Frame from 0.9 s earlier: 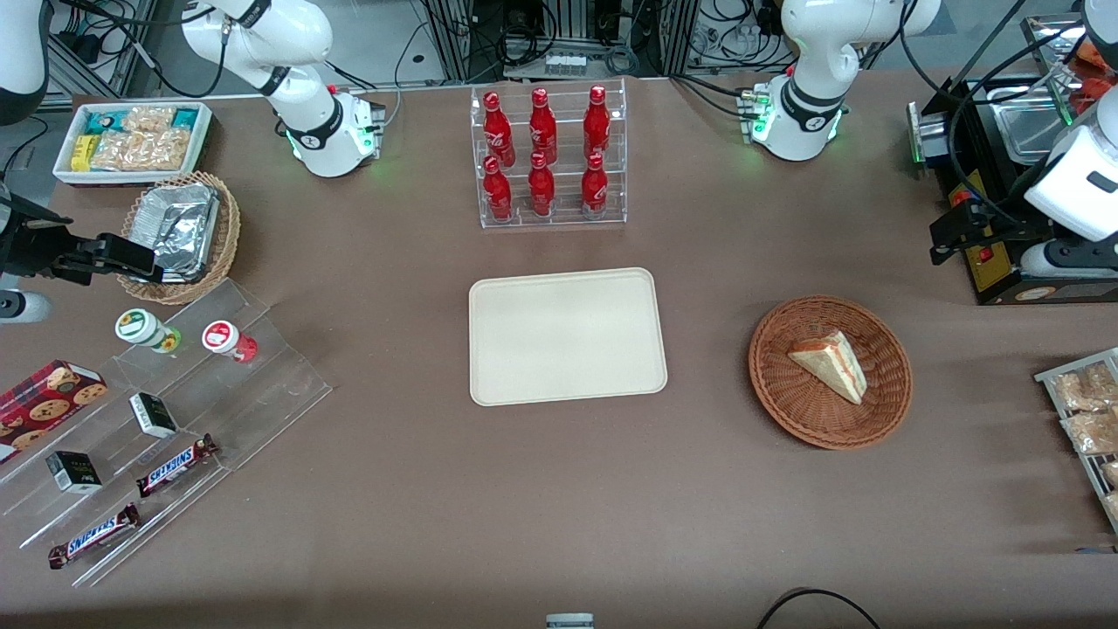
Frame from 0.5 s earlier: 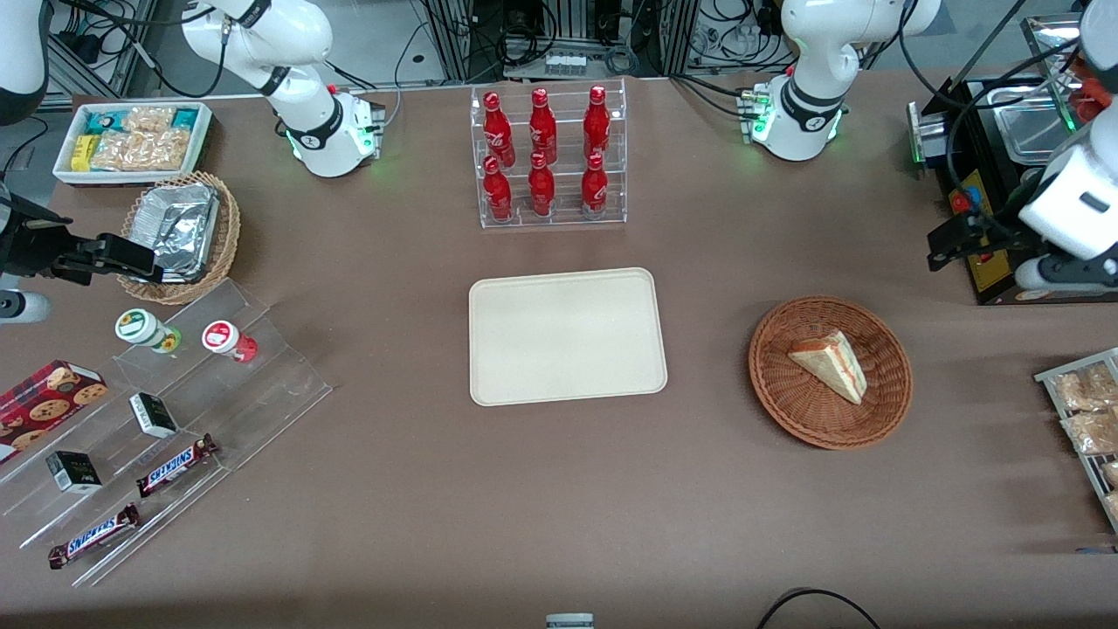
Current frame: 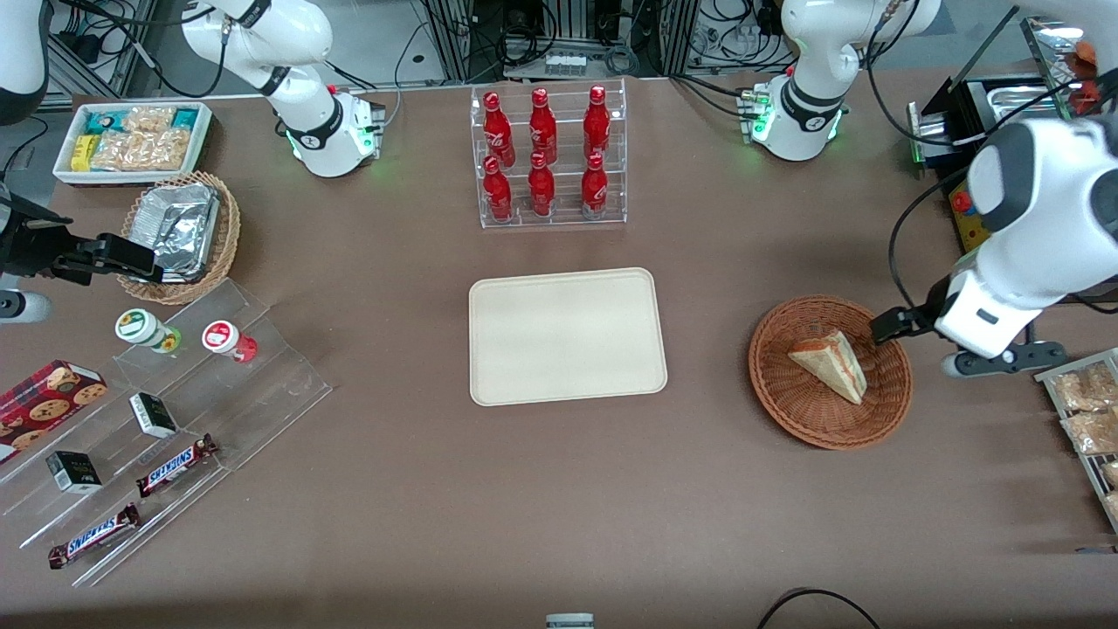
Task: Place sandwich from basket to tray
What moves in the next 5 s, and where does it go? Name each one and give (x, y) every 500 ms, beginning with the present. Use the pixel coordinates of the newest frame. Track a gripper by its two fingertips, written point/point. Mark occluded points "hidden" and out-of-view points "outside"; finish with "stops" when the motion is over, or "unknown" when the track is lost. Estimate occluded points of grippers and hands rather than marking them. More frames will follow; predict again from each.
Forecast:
triangular sandwich: (832, 363) (832, 363) (832, 363) (832, 363) (832, 363) (834, 368) (790, 366) (723, 360) (657, 354) (597, 351) (573, 345)
gripper: (880, 339)/(938, 331) (855, 366)/(900, 342) (827, 370)/(863, 340) (818, 365)/(852, 336) (815, 366)/(847, 338) (821, 360)/(835, 348) (839, 349)/(846, 343) (762, 324)/(771, 321) (634, 318)/(643, 317) (577, 318)/(585, 318) (568, 314)/(576, 314)

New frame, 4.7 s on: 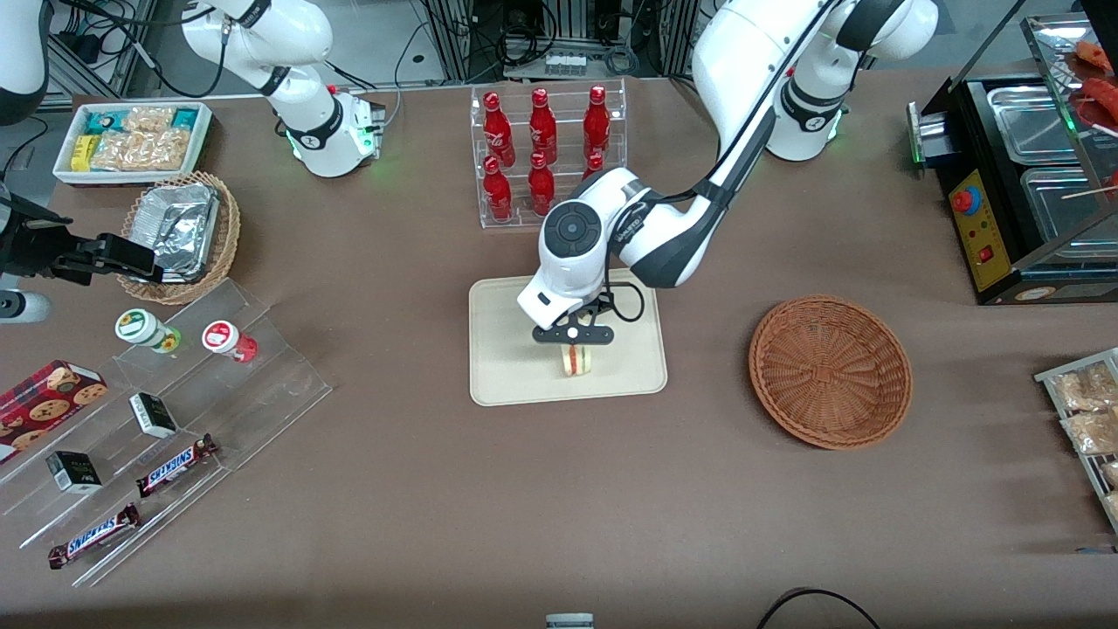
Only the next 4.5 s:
triangular sandwich: (575, 349) (572, 343) (569, 337) (567, 332) stops
gripper: (571, 316)/(579, 316) (567, 311)/(574, 311) (562, 305)/(574, 306) (545, 306)/(589, 307) (571, 311)/(624, 304) (672, 310)/(731, 294) (793, 287)/(859, 275) (902, 236)/(975, 232) (903, 211)/(975, 208) (924, 231)/(997, 226)

